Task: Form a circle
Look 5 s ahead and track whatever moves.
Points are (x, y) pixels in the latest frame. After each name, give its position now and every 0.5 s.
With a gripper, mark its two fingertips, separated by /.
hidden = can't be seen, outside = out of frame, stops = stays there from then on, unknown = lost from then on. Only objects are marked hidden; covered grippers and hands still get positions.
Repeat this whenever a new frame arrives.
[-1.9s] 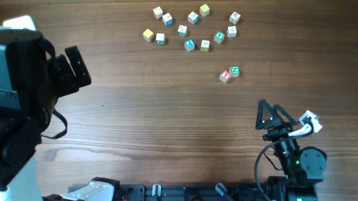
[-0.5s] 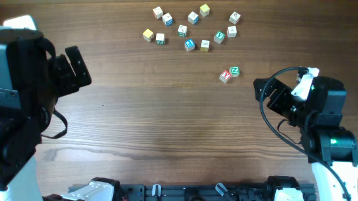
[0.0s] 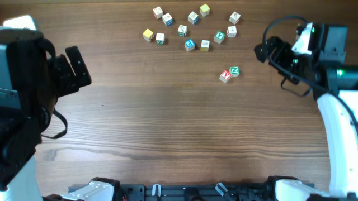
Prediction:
white and yellow letter block: (205, 46) (205, 46) (205, 46) (205, 46) hidden hidden (262, 51) (263, 67) (251, 74) (248, 75) (247, 76)
robot's right gripper: (255, 48)/(277, 63) (226, 28)/(251, 41) (201, 30)/(225, 38) (197, 41)/(216, 46) (201, 42)/(211, 45) (203, 42)/(209, 44) (244, 29)/(252, 33) (261, 64)/(267, 69) (252, 68)/(257, 73) (249, 69)/(254, 74) (247, 71)/(253, 76)

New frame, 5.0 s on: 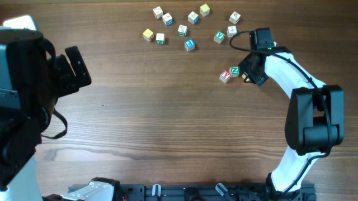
robot's right gripper: (247, 71)/(253, 76) (244, 68)/(254, 78) (247, 68)/(257, 78) (250, 54)/(262, 65) (256, 63)/(258, 65) (256, 70)/(257, 71) (254, 72)/(255, 73) (252, 72)/(253, 73) (258, 77)/(258, 77) (256, 76)/(256, 77) (255, 78)/(255, 79)

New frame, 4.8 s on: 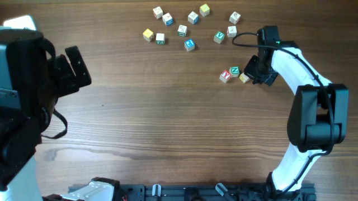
robot's right gripper: (255, 78)/(255, 79) (254, 83)/(254, 83) (248, 82)/(248, 82) (248, 83)/(248, 83) (249, 84)/(249, 84) (253, 88)/(253, 88) (247, 85)/(247, 85) (247, 85)/(247, 85) (246, 84)/(246, 84) (245, 85)/(245, 85) (258, 86)/(258, 86)

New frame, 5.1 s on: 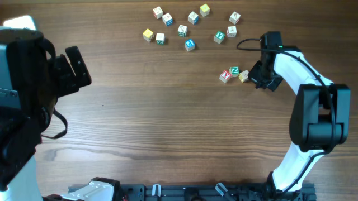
robot's right gripper: (261, 84)/(261, 84) (257, 74)/(257, 74) (253, 75)/(253, 75) (253, 75)/(253, 75) (253, 73)/(253, 73) (252, 73)/(252, 73) (251, 72)/(251, 72) (251, 72)/(251, 72) (250, 71)/(250, 71) (254, 75)/(254, 75) (254, 78)/(254, 78)

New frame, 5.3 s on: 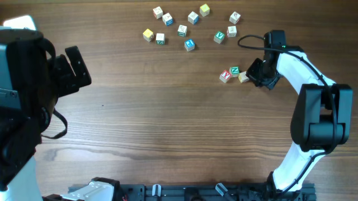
robot's right gripper: (254, 82)/(254, 82) (256, 91)/(256, 91) (238, 60)/(239, 60) (226, 60)/(227, 60) (209, 56)/(209, 56) (212, 60)/(212, 60) (214, 65)/(214, 65) (218, 68)/(218, 68) (219, 71)/(219, 71) stops

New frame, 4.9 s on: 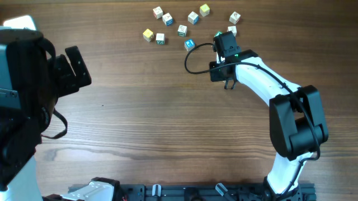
robot's right gripper: (219, 73)/(220, 73) (219, 73)/(220, 73) (220, 73)/(220, 73) (219, 71)/(219, 71) (221, 66)/(221, 66) (224, 67)/(224, 67) (224, 69)/(225, 69) (224, 69)/(225, 69) (217, 70)/(217, 70) (217, 74)/(217, 74) (217, 76)/(218, 76)

